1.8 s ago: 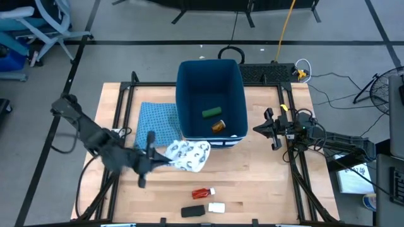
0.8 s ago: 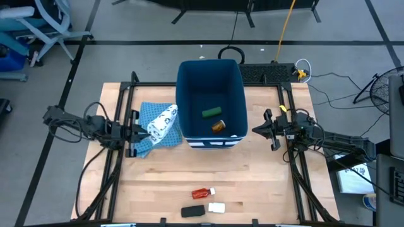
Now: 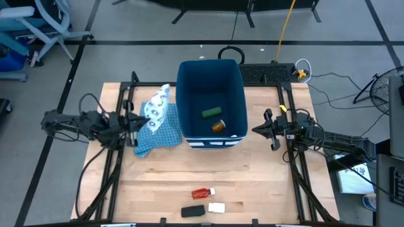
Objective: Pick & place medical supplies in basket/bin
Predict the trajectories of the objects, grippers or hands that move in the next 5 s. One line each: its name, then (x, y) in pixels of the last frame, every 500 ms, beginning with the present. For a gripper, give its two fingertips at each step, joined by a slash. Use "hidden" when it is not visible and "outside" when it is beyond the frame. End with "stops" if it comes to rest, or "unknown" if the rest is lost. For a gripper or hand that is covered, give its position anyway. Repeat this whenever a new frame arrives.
white patterned cloth: (157, 108) (187, 90) (211, 78) (211, 92) (210, 104) stops
robot's left gripper: (151, 117)/(151, 117) (190, 84)/(190, 84) (204, 81)/(204, 81) (207, 94)/(207, 94) (208, 104)/(208, 104) (205, 108)/(205, 108) (205, 106)/(205, 109) (208, 90)/(207, 103) (181, 84)/(181, 93) (169, 109)/(169, 109) (158, 122)/(158, 122)

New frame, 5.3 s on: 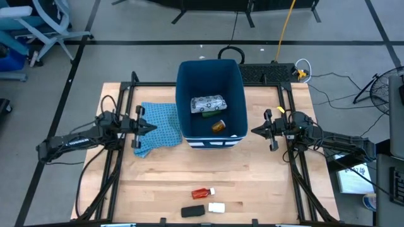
robot's left gripper: (157, 128)/(157, 128) (159, 127)/(159, 127) (159, 120)/(159, 121) (159, 119)/(159, 120) (157, 111)/(158, 111) stops
robot's right gripper: (252, 131)/(252, 131) (252, 131)/(252, 131) (260, 129)/(260, 129) (240, 148)/(240, 146) (220, 182)/(216, 168) (207, 195)/(203, 182) (211, 197)/(208, 185) (211, 198)/(207, 186) (207, 194)/(206, 190) (208, 195)/(207, 191) (210, 196)/(206, 186)

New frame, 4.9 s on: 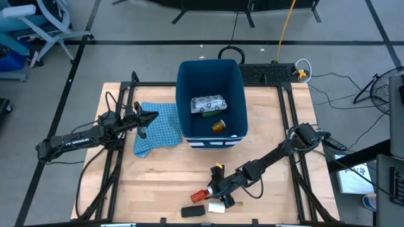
red bottle with white cap: (201, 195) (201, 195) (208, 188) (226, 170) (244, 152) (256, 139) (255, 124) (230, 94) (221, 108) (212, 123) (211, 126)
robot's right gripper: (210, 197)/(207, 186) (208, 194)/(206, 189) (208, 194)/(206, 189) (228, 168)/(226, 163) (261, 148)/(258, 142) (262, 144)/(260, 139) (266, 131)/(265, 125) (233, 90)/(235, 84) (213, 103)/(211, 99) (215, 122)/(214, 118) (217, 124)/(215, 118)

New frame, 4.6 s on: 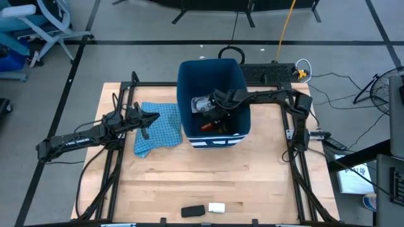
robot's right gripper: (216, 124)/(215, 120) (217, 124)/(215, 117) (215, 109)/(214, 98) (242, 88)/(242, 86) (258, 105)/(258, 104) (247, 124)/(247, 124) (245, 130)/(245, 130) (244, 135)/(244, 135) (240, 141)/(240, 141) (252, 135)/(252, 135) (256, 143)/(256, 143)

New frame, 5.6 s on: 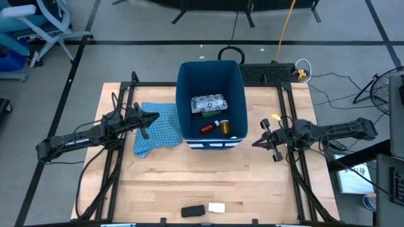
black bottle: (193, 211) (193, 211) (193, 211) (193, 211) (193, 211) (193, 209) (192, 205) (192, 202) (181, 184) (158, 146) (148, 136)
robot's left gripper: (159, 114)/(160, 115) (161, 119)/(161, 121) (167, 141)/(167, 143) (184, 168)/(185, 172) (188, 199)/(187, 214) (191, 206)/(189, 222) (190, 201)/(189, 216) (190, 205)/(189, 209) (178, 183)/(177, 188) (165, 146)/(164, 151) (156, 137)/(156, 142)

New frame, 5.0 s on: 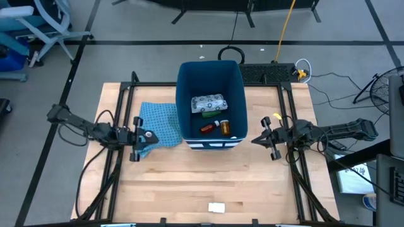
black bottle: (148, 136) (170, 119) (205, 104) (215, 106) (214, 113) (212, 117) stops
robot's left gripper: (156, 137)/(156, 142) (155, 113)/(156, 117) (199, 99)/(200, 103) (214, 109)/(214, 113) (208, 121)/(208, 124) (205, 127)/(205, 130) (208, 125)/(207, 131) (209, 110)/(207, 122) (179, 99)/(178, 106) (156, 118)/(156, 118) (157, 124)/(157, 124)

